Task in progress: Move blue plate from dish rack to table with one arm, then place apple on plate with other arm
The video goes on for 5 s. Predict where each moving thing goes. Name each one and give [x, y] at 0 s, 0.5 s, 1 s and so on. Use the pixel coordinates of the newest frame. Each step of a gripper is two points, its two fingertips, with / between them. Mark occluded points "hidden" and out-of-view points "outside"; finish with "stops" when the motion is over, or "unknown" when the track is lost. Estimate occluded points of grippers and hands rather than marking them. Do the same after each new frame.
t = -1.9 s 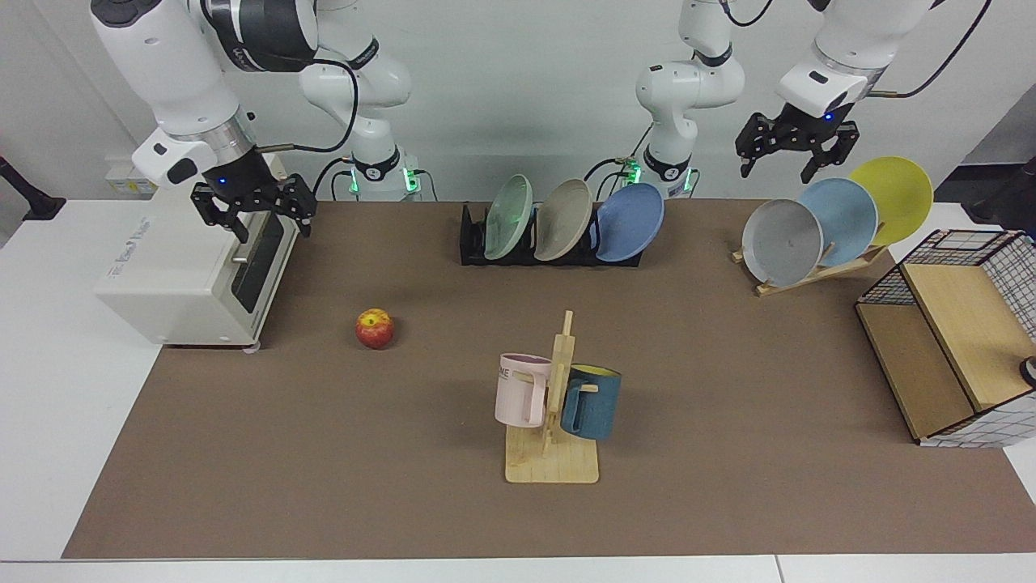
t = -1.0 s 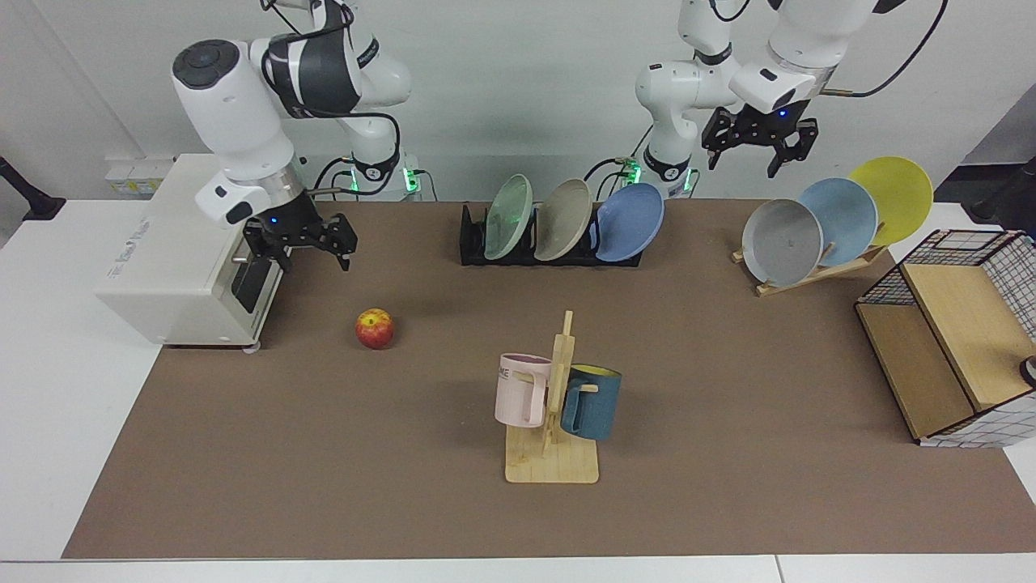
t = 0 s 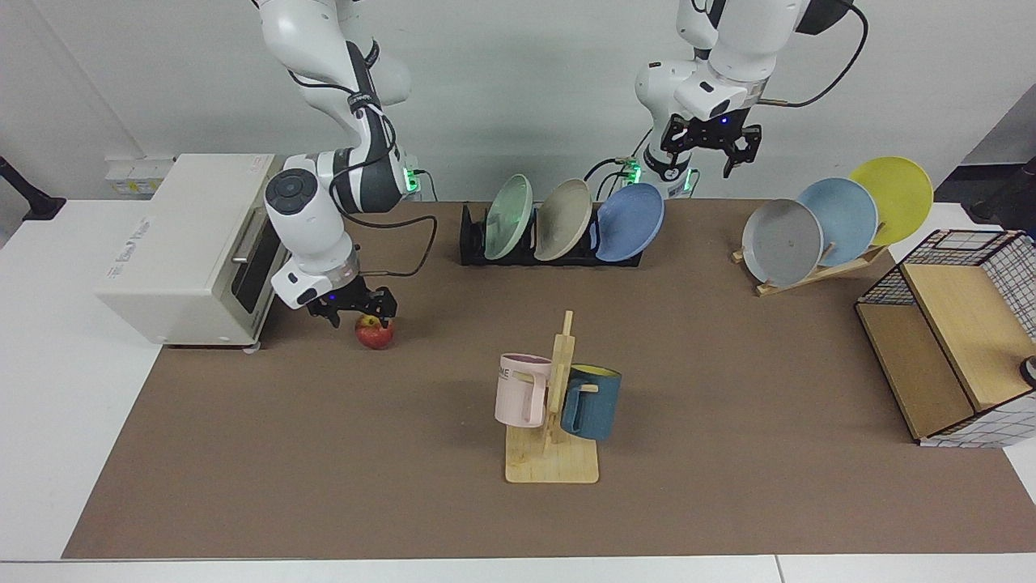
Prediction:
red apple: [374, 329] [374, 329] [374, 329] [374, 329] [374, 329] [374, 329] [374, 329] [367, 327] [357, 304] [364, 282] [399, 268]
blue plate: [628, 222] [628, 222] [628, 222] [628, 222] [628, 222] [628, 222] [628, 222] [633, 219] [661, 242] [638, 306] [576, 324]
robot's left gripper: [673, 168]/[723, 175] [668, 175]/[716, 182] [660, 190]/[706, 197] [658, 191]/[703, 198] [653, 201]/[697, 208] [642, 209]/[684, 215] [646, 216]/[664, 217] [667, 211]/[669, 211] [705, 230]/[708, 230] [682, 299]/[685, 298] [613, 326]/[615, 326]
robot's right gripper: [341, 326]/[386, 326] [358, 333]/[402, 332] [353, 334]/[397, 333] [352, 332]/[396, 331] [355, 332]/[398, 332] [355, 335]/[397, 335] [360, 336]/[393, 336] [355, 335]/[389, 336] [342, 313]/[380, 312] [350, 288]/[388, 290] [387, 272]/[424, 277]

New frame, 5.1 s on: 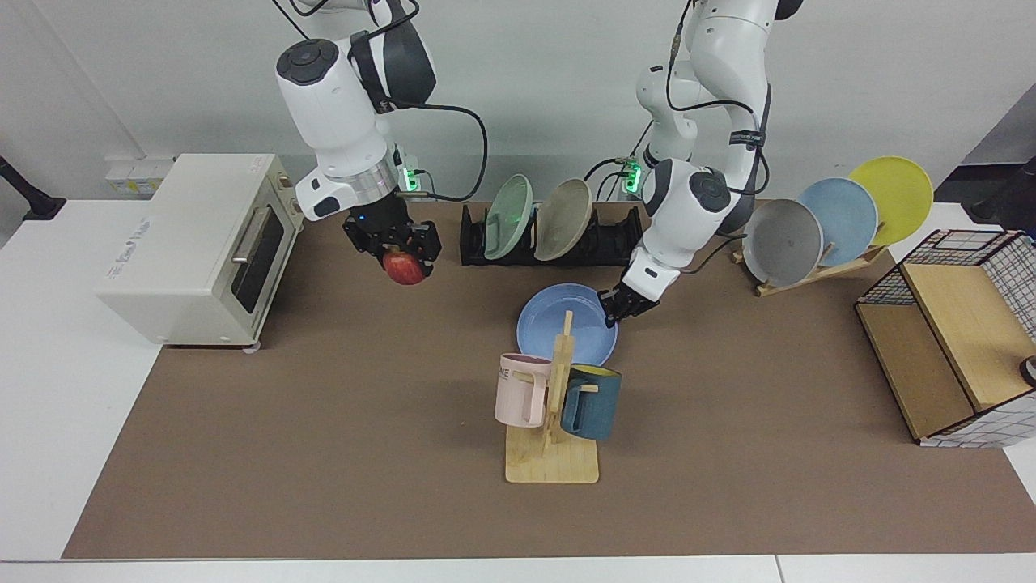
red apple: [405, 266] [440, 259] [478, 262] [516, 278] [538, 296] stops
robot's left gripper: [606, 326]/[609, 326] [588, 325]/[602, 326] [598, 322]/[640, 326] [675, 281]/[725, 288] [694, 265]/[747, 273] [694, 265]/[746, 273] [691, 261]/[744, 269] [691, 258]/[745, 264] [697, 258]/[751, 264] [704, 244]/[760, 249] [723, 227]/[779, 229]
robot's right gripper: [392, 269]/[429, 274] [425, 261]/[459, 268] [464, 264]/[497, 271] [504, 277]/[536, 284] [522, 300]/[553, 307] [521, 302]/[561, 311] [493, 305]/[537, 315] [407, 284]/[456, 290] [305, 238]/[358, 238] [270, 226]/[326, 223] [267, 225]/[323, 223]

